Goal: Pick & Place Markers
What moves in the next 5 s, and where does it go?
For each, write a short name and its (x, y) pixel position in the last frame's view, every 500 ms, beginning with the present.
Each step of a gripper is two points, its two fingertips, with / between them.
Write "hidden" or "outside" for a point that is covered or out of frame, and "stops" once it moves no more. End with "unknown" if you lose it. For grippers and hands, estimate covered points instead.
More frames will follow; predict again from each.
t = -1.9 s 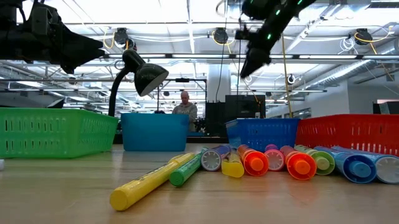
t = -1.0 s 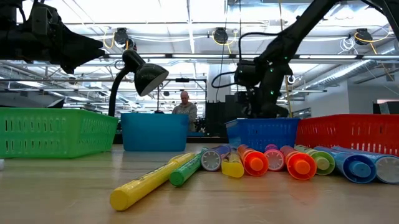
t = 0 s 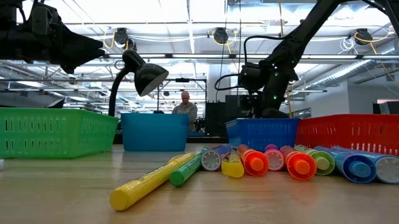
white marker with black cap: hidden hidden hidden (257, 103) (288, 81) (328, 89) (340, 109) hidden hidden hidden hidden
robot's right gripper: (261, 142)/(261, 142) (261, 142)/(261, 142) (257, 135)/(257, 135) (253, 91)/(253, 91) (309, 78)/(309, 78) (344, 82)/(345, 83) (351, 113)/(352, 113) (349, 112)/(352, 114) (352, 89)/(355, 94) (339, 43)/(337, 48) (321, 47)/(317, 51)

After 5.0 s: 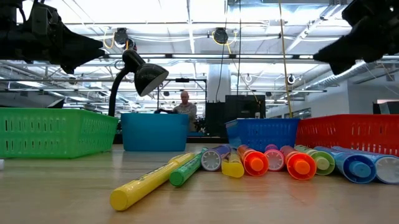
robot's left gripper: (105, 52)/(103, 45) (105, 52)/(103, 45) (105, 52)/(103, 45) (105, 52)/(103, 45) (105, 52)/(103, 45) (105, 52)/(103, 45) (104, 42)/(101, 30) (104, 42)/(101, 30) outside (58, 18)/outside outside
robot's right gripper: (321, 47)/(317, 51) (328, 42)/(324, 46) (357, 25)/(348, 29) (345, 35)/(337, 38) (319, 50)/(315, 52) stops

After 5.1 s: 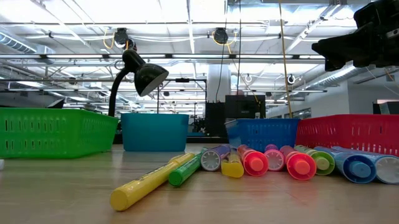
light green marker: (1, 164) (1, 164) (1, 164) (2, 162) (2, 159) (5, 157) (9, 131) (16, 73) (43, 73) (81, 74) (136, 75)
robot's left gripper: outside outside outside outside outside outside outside outside outside (92, 83)/(93, 81) (155, 77)/(158, 75)

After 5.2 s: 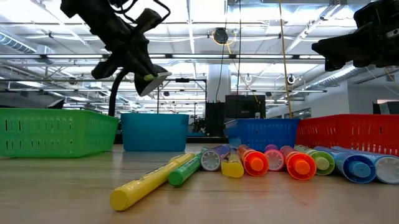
robot's left gripper: (156, 80)/(158, 78) (155, 82)/(159, 77) (149, 77)/(157, 61) outside outside outside outside outside outside outside outside

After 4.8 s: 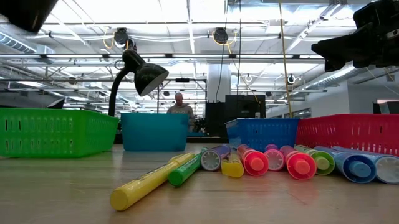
light green marker: hidden hidden hidden (36, 145) (140, 30) (164, 57) (158, 84) (155, 96) hidden hidden hidden
robot's left gripper: outside outside outside outside (165, 37)/(169, 34) (169, 62)/(172, 62) (162, 85)/(163, 85) (153, 98)/(161, 99) (133, 70)/(141, 67) outside outside

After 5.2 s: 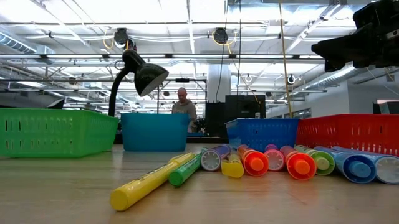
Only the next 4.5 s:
gray marker: hidden hidden hidden hidden hidden hidden (146, 68) (158, 97) (150, 108) hidden
robot's left gripper: outside outside outside outside outside (47, 41)/(47, 37) (166, 73)/(169, 73) (167, 98)/(170, 97) (149, 115)/(155, 115) (161, 106)/(169, 101)

